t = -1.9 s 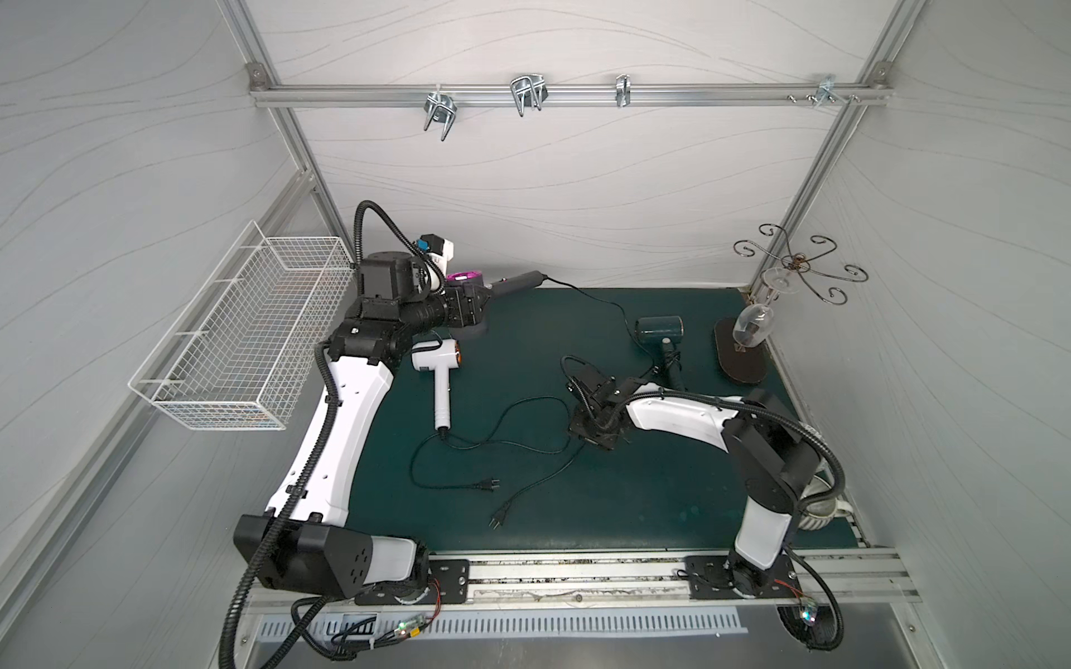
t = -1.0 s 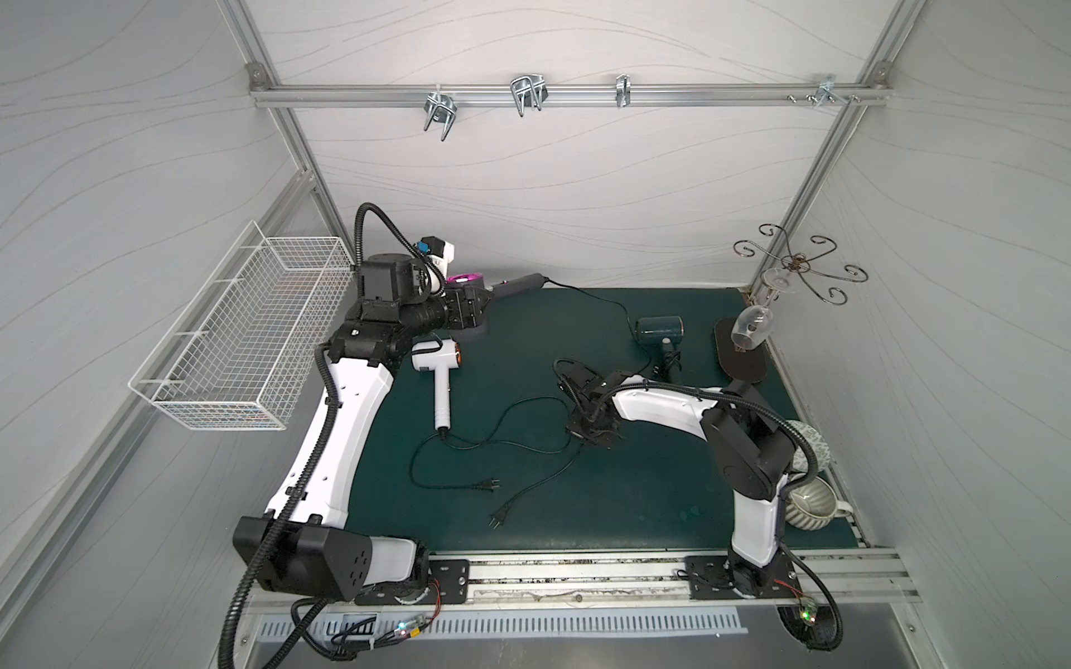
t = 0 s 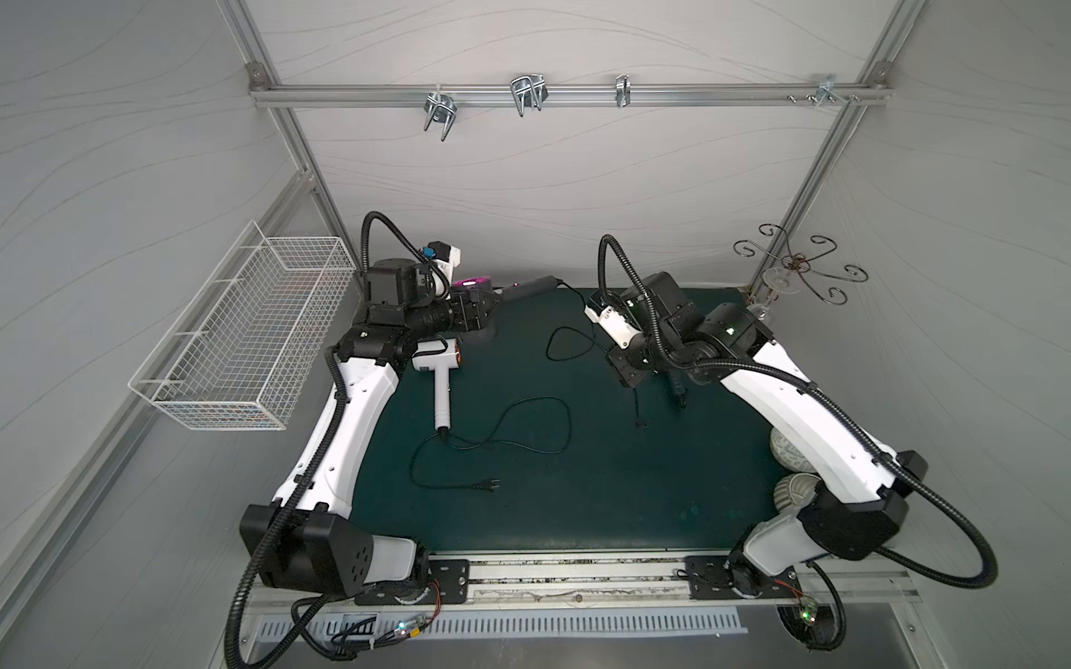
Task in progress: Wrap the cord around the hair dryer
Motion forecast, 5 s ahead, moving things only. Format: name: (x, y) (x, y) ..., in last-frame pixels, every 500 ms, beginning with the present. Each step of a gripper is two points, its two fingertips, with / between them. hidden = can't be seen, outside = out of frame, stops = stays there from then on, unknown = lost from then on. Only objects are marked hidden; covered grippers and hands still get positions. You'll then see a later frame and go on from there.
grey and magenta hair dryer: (499, 303) (536, 337) (571, 370) (596, 383) (589, 348) (546, 308) (502, 268) (489, 273) (487, 288) (510, 316) (532, 356)
black power cord with plug: (589, 343) (611, 352) (623, 356) (627, 368) (638, 366) (597, 342) (556, 318) (544, 329) (546, 323) (562, 318) (574, 289)
left gripper: (494, 313)/(477, 303) (527, 341)/(515, 331) (561, 368)/(551, 358) (581, 380)/(577, 368) (574, 346)/(567, 341) (535, 310)/(523, 304) (497, 274)/(479, 268) (482, 281)/(464, 273) (480, 296)/(462, 288) (505, 319)/(487, 311) (525, 358)/(509, 348)
right gripper: (621, 375)/(626, 376) (637, 326)/(640, 325) (638, 288)/(641, 286) (623, 281)/(626, 279) (629, 313)/(633, 309) (603, 363)/(607, 360) (577, 413)/(581, 410) (581, 416)/(584, 413) (594, 363)/(597, 360) (609, 314)/(613, 311) (614, 244)/(618, 241)

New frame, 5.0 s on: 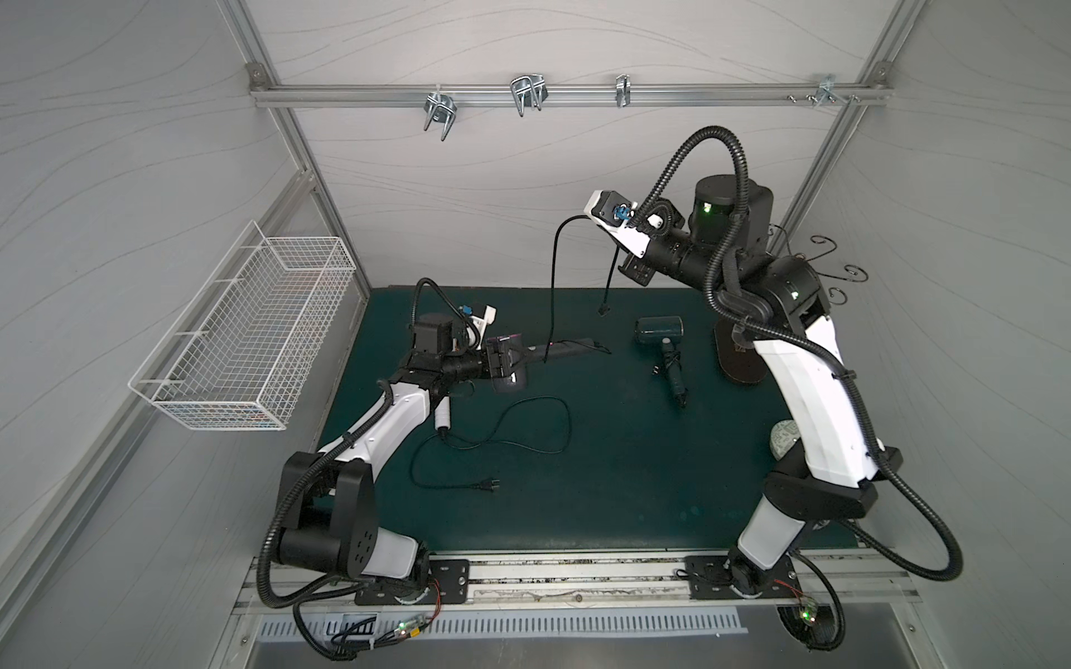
grey and magenta hair dryer: (532, 356) (549, 383) (574, 336) (531, 308) (489, 280) (476, 284) (490, 303) (526, 352) (571, 393) (580, 350) (567, 296)
black power cord with plug: (574, 289) (587, 303) (613, 323) (585, 319) (558, 315) (551, 316) (561, 315) (582, 312) (621, 327) (630, 332) (623, 313)
left gripper: (525, 358)/(509, 348) (541, 383)/(527, 373) (559, 336)/(551, 331) (520, 312)/(507, 305) (481, 288)/(464, 279) (471, 292)/(453, 284) (485, 310)/(467, 302) (519, 355)/(501, 345) (562, 389)/(553, 379) (567, 347)/(560, 340) (554, 296)/(546, 293)
right gripper: (614, 244)/(618, 241) (624, 239)/(627, 236) (626, 296)/(629, 293) (611, 328)/(615, 325) (597, 360)/(600, 357) (597, 348)/(600, 344) (597, 315)/(601, 311) (614, 257)/(617, 254) (635, 244)/(639, 240) (649, 291)/(652, 287) (629, 334)/(633, 331)

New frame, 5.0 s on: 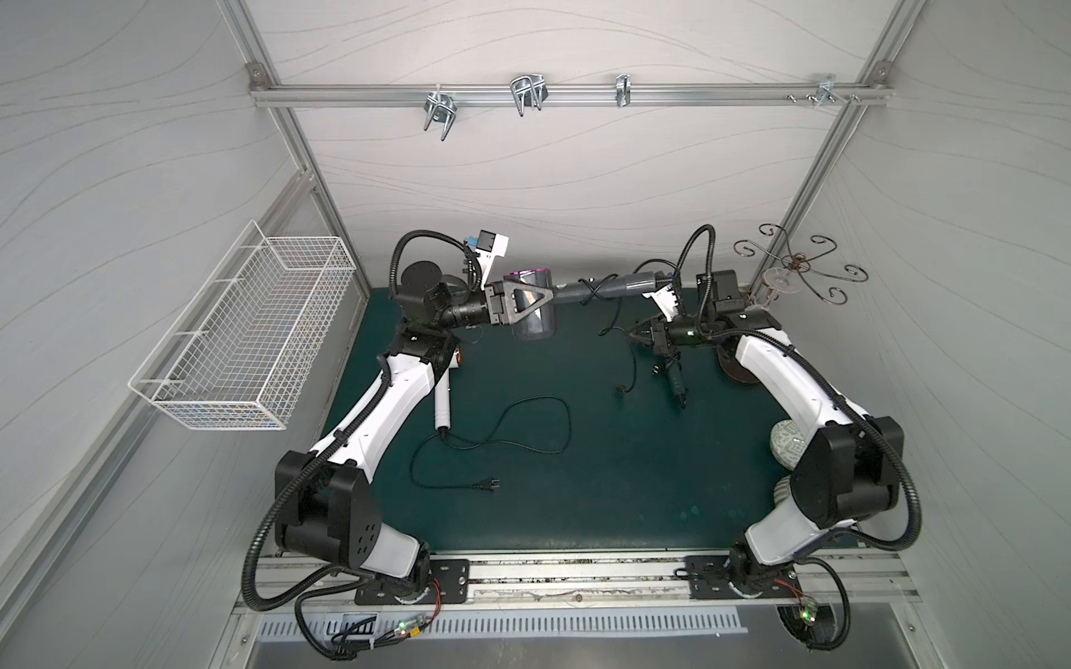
grey and magenta hair dryer: (567, 296) (533, 285) (521, 295) (528, 315) (541, 347) (564, 378) (579, 356) (585, 312) (587, 284) (585, 269) (584, 259)
black power cord with plug: (623, 313) (583, 325) (571, 329) (578, 337) (594, 334) (613, 352) (622, 351) (621, 331) (614, 314) (615, 297) (616, 284)
left gripper: (554, 296)/(546, 293) (523, 289)/(510, 283) (513, 299)/(498, 291) (521, 316)/(506, 307) (533, 346)/(520, 337) (556, 373)/(548, 362) (569, 351)/(562, 343) (573, 307)/(566, 304) (573, 278)/(566, 277) (569, 264)/(562, 263) (566, 254)/(559, 254)
right gripper: (629, 334)/(633, 331) (593, 364)/(597, 361) (584, 363)/(587, 360) (593, 341)/(596, 338) (615, 301)/(618, 298) (615, 297)/(619, 293) (618, 319)/(621, 315) (615, 336)/(617, 332) (596, 340)/(598, 336) (589, 348)/(591, 345) (582, 356)/(583, 353)

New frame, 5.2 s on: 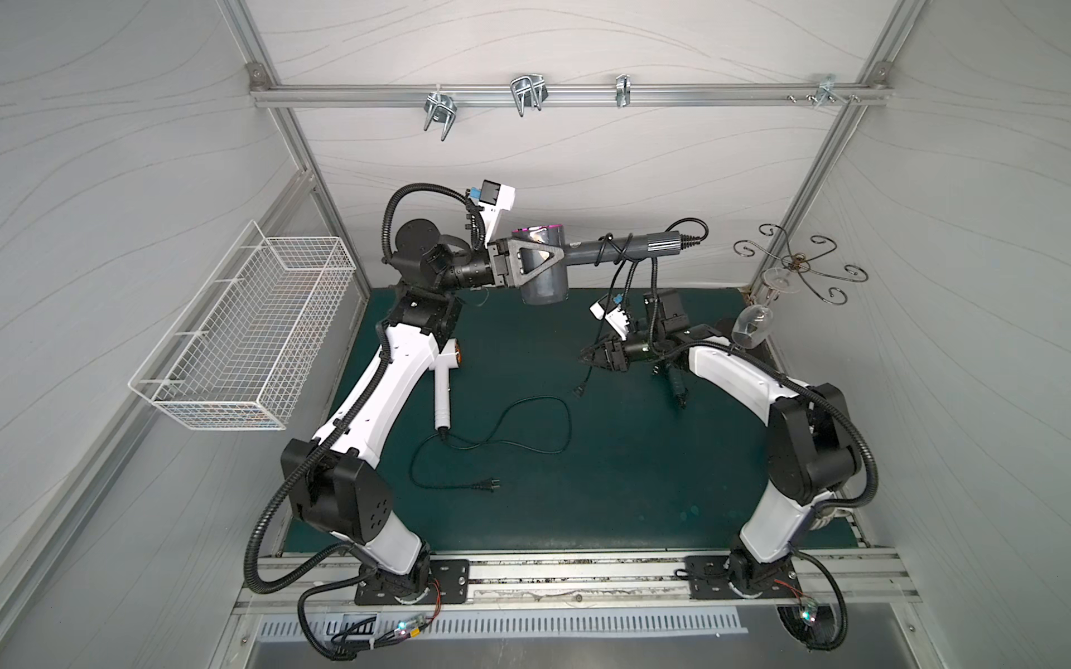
grey and magenta hair dryer: (584, 258) (571, 248) (560, 241) (541, 248) (519, 269) (530, 324) (561, 374) (592, 398) (589, 370) (585, 342) (578, 317)
black power cord with plug: (616, 281) (614, 276) (609, 273) (592, 290) (570, 317) (580, 336) (599, 353) (623, 363) (624, 350) (625, 337) (620, 329)
left gripper: (566, 253)/(559, 253) (552, 245)/(546, 245) (542, 240)/(534, 240) (526, 248)/(516, 246) (511, 270)/(498, 263) (524, 321)/(512, 312) (554, 368)/(545, 358) (581, 393)/(577, 381) (578, 365)/(572, 357) (574, 338)/(567, 332) (568, 313)/(559, 310)
right gripper: (579, 358)/(581, 355) (586, 367)/(588, 363) (592, 369)/(594, 365) (590, 392)/(592, 388) (587, 419)/(591, 416) (609, 377)/(613, 374) (620, 325)/(623, 322) (621, 303)/(624, 299) (620, 325)/(623, 321) (620, 347)/(622, 343) (614, 376)/(615, 372)

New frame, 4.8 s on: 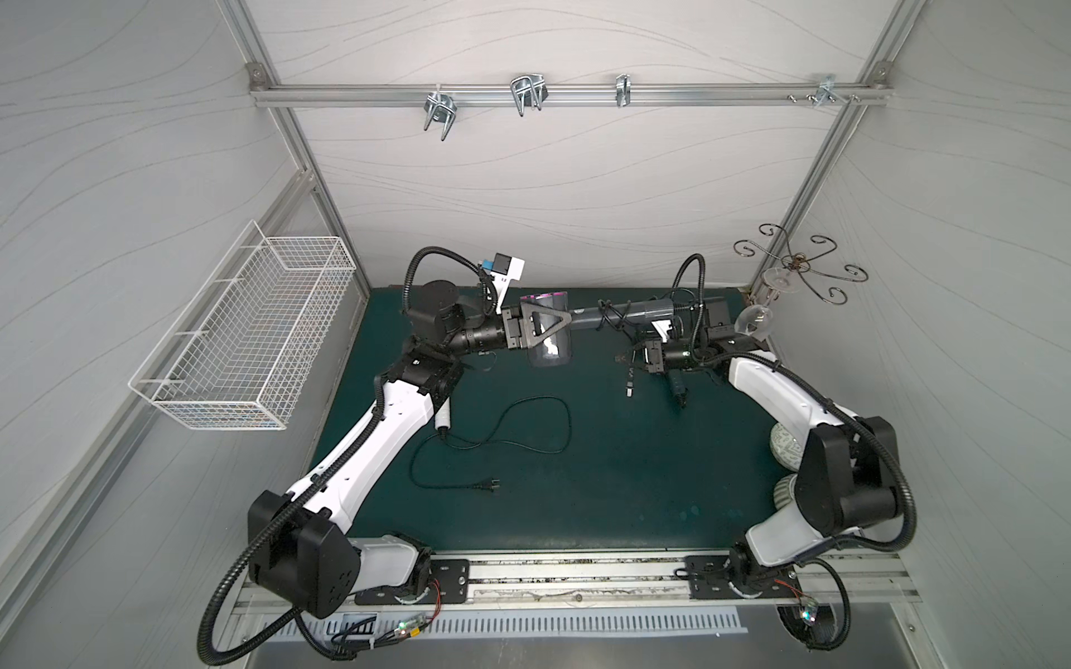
grey and magenta hair dryer: (582, 323) (571, 304) (562, 314) (560, 304) (559, 303) (558, 331) (573, 356) (588, 381) (597, 394) (595, 389) (590, 374)
black power cord with plug: (626, 328) (609, 331) (602, 343) (604, 329) (604, 327) (600, 360) (607, 370) (615, 380) (620, 385) (622, 381) (622, 374)
left gripper: (572, 319)/(564, 316) (559, 301)/(549, 298) (552, 311)/(542, 304) (550, 302)/(539, 296) (549, 301)/(537, 296) (550, 326)/(540, 319) (563, 349)/(557, 341) (576, 372)/(574, 362) (584, 384)/(584, 373) (584, 380)/(583, 368) (578, 367)/(574, 357)
right gripper: (619, 361)/(621, 358) (602, 405)/(604, 401) (607, 411)/(609, 408) (621, 398)/(622, 395) (623, 396)/(625, 393) (609, 416)/(613, 413) (610, 391)/(614, 387) (612, 365)/(615, 362) (613, 352)/(616, 348) (615, 357)/(617, 354) (614, 362)/(615, 358)

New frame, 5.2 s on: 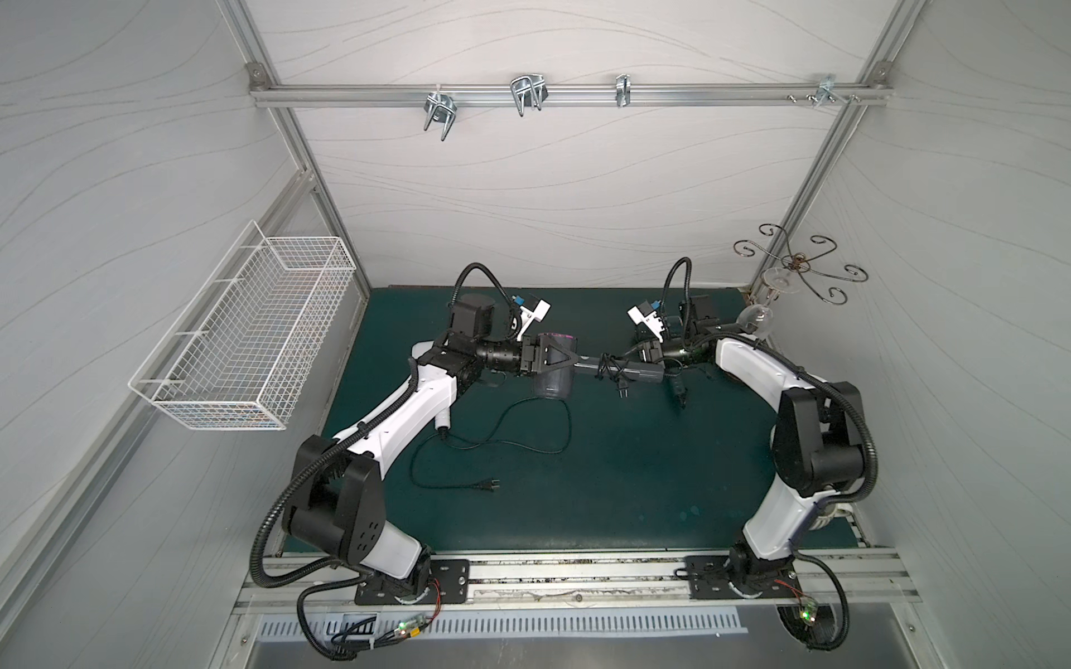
grey and magenta hair dryer: (587, 366) (586, 367) (584, 369) (581, 370) (578, 367) (575, 364) (570, 361) (568, 368) (572, 378) (581, 398) (582, 400)
black power cord with plug: (621, 370) (619, 372) (619, 374) (615, 373) (610, 367) (605, 362) (599, 358) (598, 366) (602, 381) (611, 404) (613, 407)
left gripper: (574, 360)/(569, 351) (572, 360)/(567, 352) (571, 363)/(566, 354) (568, 364)/(562, 355) (565, 361)/(559, 354) (563, 358)/(555, 352) (559, 356)/(550, 349) (558, 363)/(550, 356) (561, 372)/(555, 363) (572, 389)/(569, 378) (574, 392)/(572, 380)
right gripper: (613, 363)/(614, 360) (617, 369)/(615, 356) (622, 371)/(620, 356) (625, 372)/(624, 359) (624, 377)/(622, 364) (623, 382)/(621, 370) (623, 385)/(622, 377) (634, 390)/(635, 383) (635, 402)/(637, 397) (608, 397)/(608, 391) (598, 396)/(597, 390)

